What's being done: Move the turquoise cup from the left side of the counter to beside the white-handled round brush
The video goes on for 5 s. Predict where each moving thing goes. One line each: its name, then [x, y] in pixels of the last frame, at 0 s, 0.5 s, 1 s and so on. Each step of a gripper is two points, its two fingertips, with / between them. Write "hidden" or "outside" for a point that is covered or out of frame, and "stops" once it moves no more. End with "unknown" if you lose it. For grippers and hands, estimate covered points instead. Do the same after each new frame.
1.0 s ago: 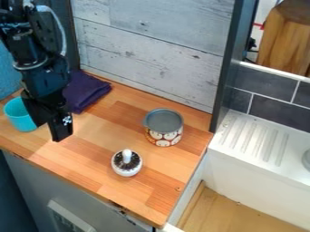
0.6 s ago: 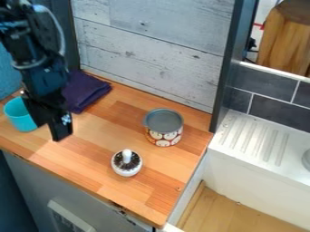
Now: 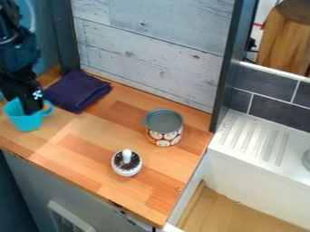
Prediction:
turquoise cup: [27, 114] [26, 114] [23, 115] [21, 116] [28, 115] [40, 114] [61, 113] [93, 133] [95, 138] stops
black robot gripper: [32, 113]/[11, 100] [24, 116]/[3, 105] [30, 120]/[12, 109] [36, 123]/[21, 113] [40, 124]/[30, 117] [46, 125]/[42, 120] [66, 124]/[62, 119] [96, 144]/[92, 139] [99, 147]/[92, 139] [96, 130]/[81, 118] [93, 109]/[73, 96]

